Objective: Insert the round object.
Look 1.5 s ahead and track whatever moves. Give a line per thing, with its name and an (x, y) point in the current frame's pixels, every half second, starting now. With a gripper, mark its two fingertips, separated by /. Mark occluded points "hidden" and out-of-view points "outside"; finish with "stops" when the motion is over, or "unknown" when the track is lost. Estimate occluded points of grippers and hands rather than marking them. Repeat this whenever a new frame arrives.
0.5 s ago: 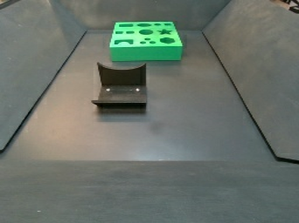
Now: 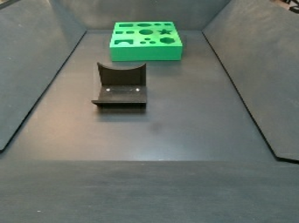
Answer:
purple cylinder: hidden (156, 4) (150, 12) (146, 17)
robot gripper: outside outside (142, 8)/(160, 8) (137, 13)/(155, 13)

